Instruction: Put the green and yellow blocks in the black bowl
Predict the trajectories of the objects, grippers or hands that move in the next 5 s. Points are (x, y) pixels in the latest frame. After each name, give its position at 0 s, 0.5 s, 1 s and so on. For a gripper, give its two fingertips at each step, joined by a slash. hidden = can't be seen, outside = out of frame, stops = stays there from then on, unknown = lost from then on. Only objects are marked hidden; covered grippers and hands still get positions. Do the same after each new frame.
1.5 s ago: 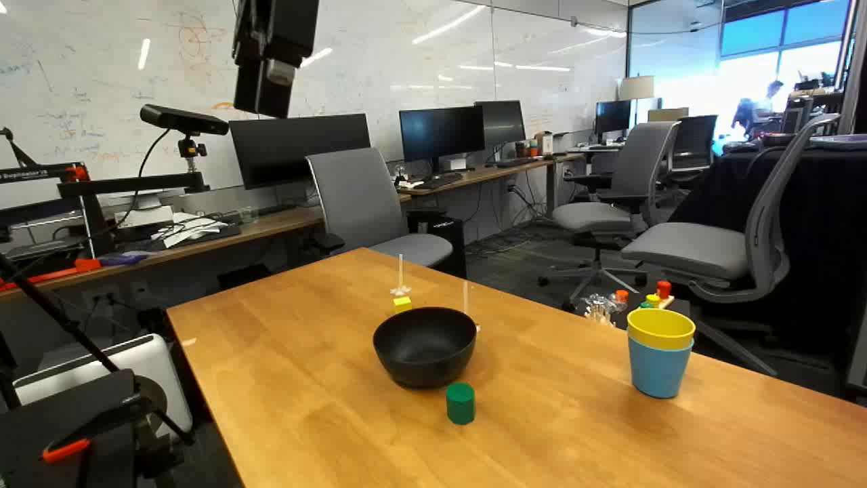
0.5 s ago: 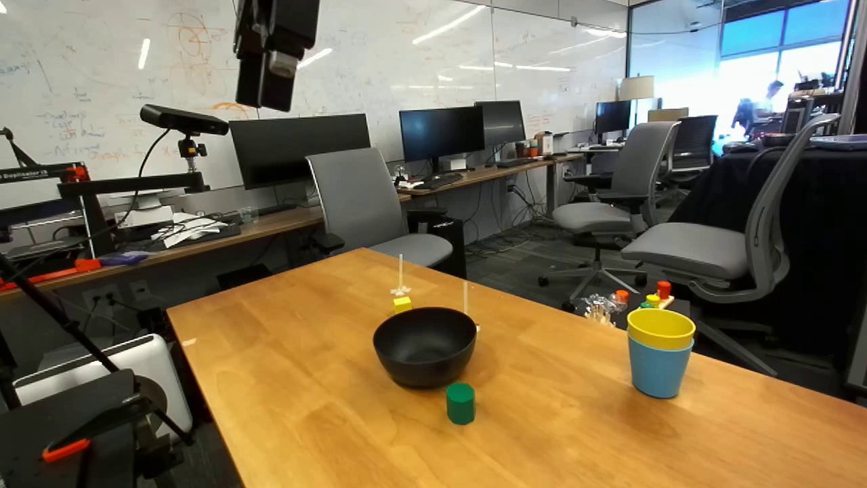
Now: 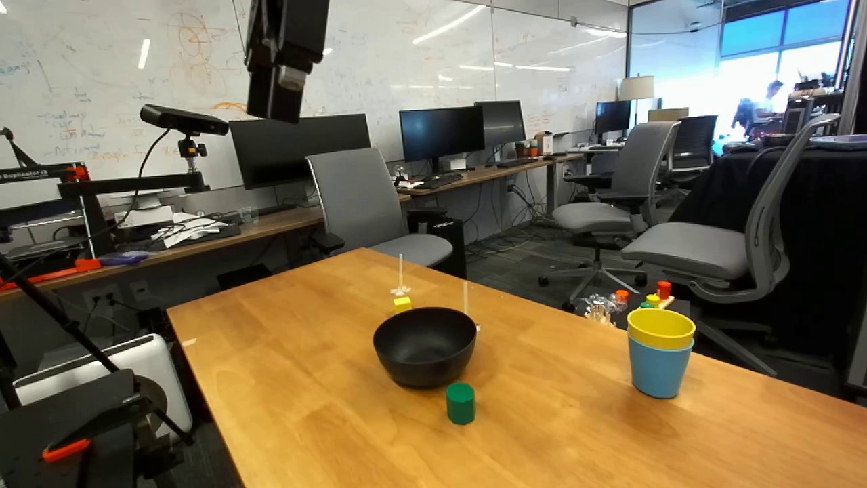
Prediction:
gripper: (282, 120)/(260, 118) (329, 131)/(304, 129) (368, 142)/(340, 139) (411, 197)/(382, 182) (464, 228)/(433, 203) (493, 253)/(476, 221) (478, 254)/(472, 220) (474, 248)/(469, 216) (465, 268)/(481, 226) (456, 323)/(491, 281) (437, 372)/(483, 334)

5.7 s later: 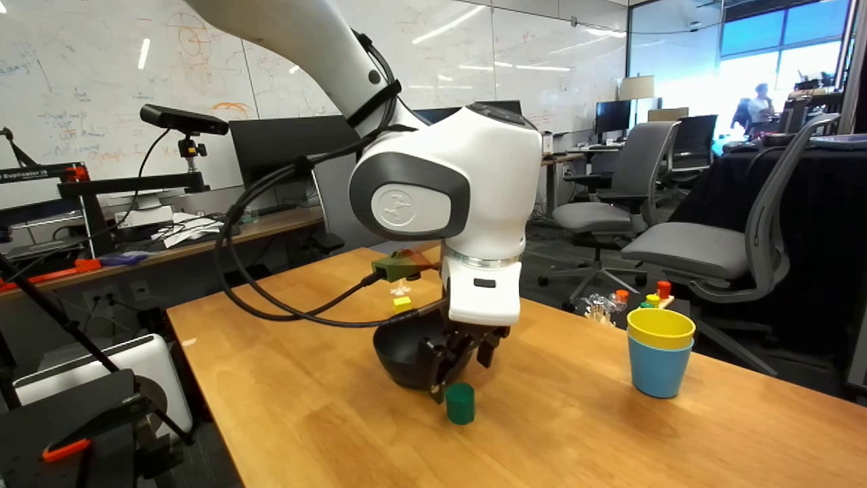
green cylinder block: (461, 404) (461, 404) (463, 403) (469, 394) (465, 349) (444, 309) (432, 317) (431, 350) (435, 353) stops
gripper: (437, 401)/(481, 368) (432, 416)/(472, 384) (446, 414)/(465, 398) (456, 409)/(475, 393) (453, 363)/(470, 346) (431, 312)/(443, 297) (418, 330)/(426, 314) (422, 374)/(429, 356) (425, 382)/(437, 347) (426, 365)/(435, 331) (422, 339)/(428, 307)

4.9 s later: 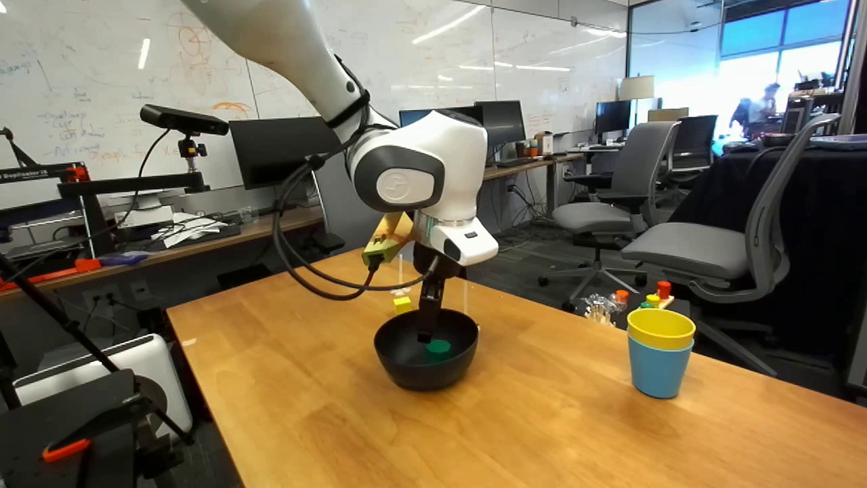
gripper: (425, 342)/(431, 309) (411, 328)/(411, 299) (402, 306)/(394, 284) (406, 286)/(396, 265) (414, 283)/(406, 260) (415, 283)/(407, 260) (414, 284)/(406, 261) (401, 272)/(389, 254) (417, 293)/(405, 275) (418, 306)/(404, 289) (413, 305)/(398, 289)

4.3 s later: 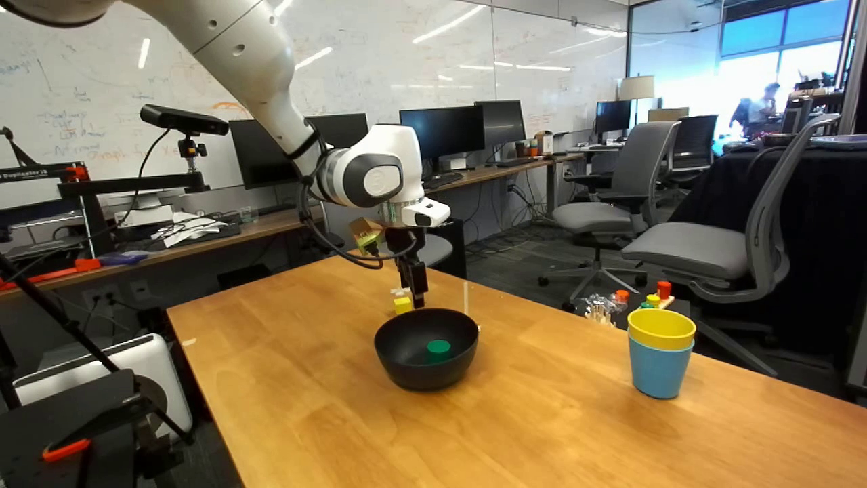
yellow block: (402, 305) (402, 305) (402, 305) (403, 305) (405, 290) (407, 273) (406, 278) (406, 298) (409, 320) (411, 340) (415, 362)
gripper: (420, 307)/(408, 289) (413, 303)/(399, 287) (413, 308)/(399, 293) (409, 312)/(403, 305) (410, 300)/(405, 295) (413, 272)/(407, 268) (414, 283)/(409, 278) (408, 301)/(404, 295) (412, 325)/(410, 318) (412, 343)/(410, 335) (412, 353)/(407, 335)

